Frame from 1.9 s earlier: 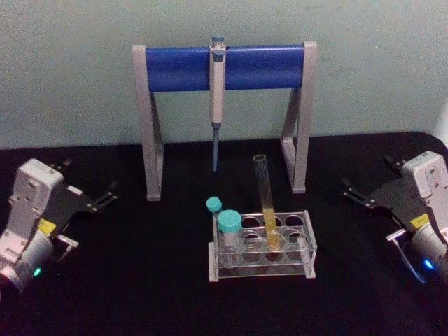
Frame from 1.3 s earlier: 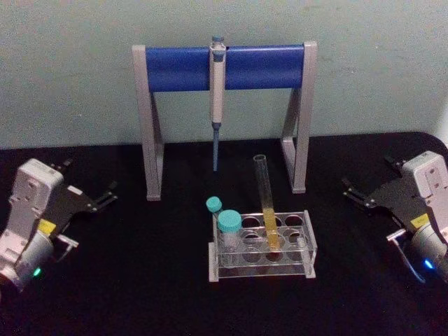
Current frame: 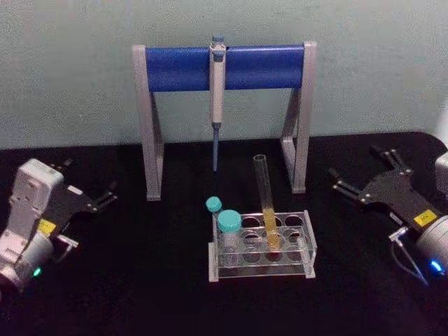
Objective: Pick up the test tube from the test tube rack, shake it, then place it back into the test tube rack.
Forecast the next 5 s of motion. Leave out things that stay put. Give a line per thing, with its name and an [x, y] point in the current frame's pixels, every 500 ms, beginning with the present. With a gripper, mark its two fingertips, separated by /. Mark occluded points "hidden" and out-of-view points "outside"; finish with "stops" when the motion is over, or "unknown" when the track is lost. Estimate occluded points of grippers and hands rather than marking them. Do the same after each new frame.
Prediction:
glass test tube with yellow liquid: [267, 202] [267, 202] [267, 202] [267, 202] [267, 202] [267, 202] [267, 201] [269, 200] [273, 189] [278, 166] [283, 141]
robot's right gripper: [333, 170]/[373, 146] [286, 191]/[319, 162] [256, 194]/[285, 166] [249, 190]/[279, 163] [249, 189]/[278, 163] [250, 188]/[276, 164] [257, 181]/[269, 170] [260, 179]/[267, 173] [265, 169]/[273, 163] [275, 136]/[283, 130] [281, 115]/[289, 108]

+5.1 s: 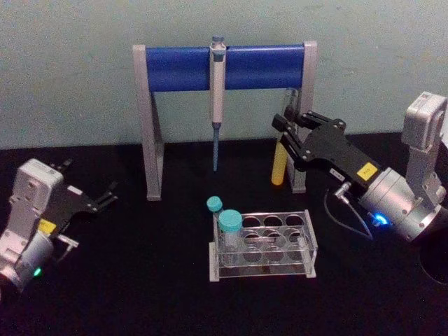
glass test tube with yellow liquid: [284, 136] [279, 153] [298, 176] [312, 164] [299, 156] [304, 173] [306, 169] [305, 150] [297, 168] [289, 186] [319, 175]
robot's right gripper: [280, 115]/[289, 108] [273, 129]/[280, 122] [296, 158]/[302, 149] [310, 143]/[318, 135] [278, 127]/[286, 120] [287, 144]/[293, 137] [319, 152]/[326, 144] [296, 129]/[304, 121] [269, 128]/[275, 120] [284, 161]/[289, 153] [316, 154]/[323, 146]

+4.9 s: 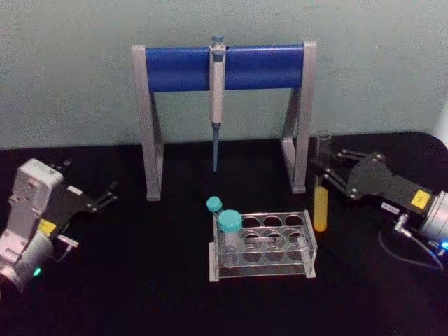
glass test tube with yellow liquid: [322, 181] [308, 151] [280, 148] [281, 159] [282, 169] [279, 177] [274, 183] [272, 193] [270, 199] stops
robot's right gripper: [315, 158]/[322, 150] [300, 131]/[308, 123] [276, 126]/[282, 118] [288, 148]/[294, 140] [283, 152]/[289, 144] [275, 155]/[282, 147] [269, 163]/[275, 156] [265, 174]/[271, 166] [263, 180]/[268, 172] stops

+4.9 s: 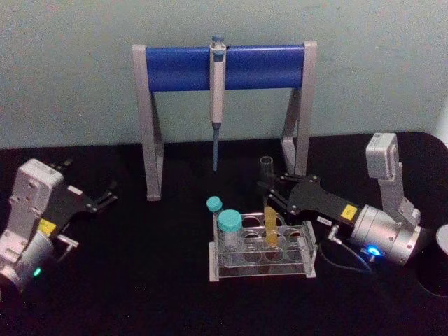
robot's right gripper: [261, 182]/[267, 174] [256, 186]/[271, 168] [252, 193]/[276, 163] [266, 165]/[294, 133] [319, 141]/[361, 120] [328, 181]/[369, 168] stops

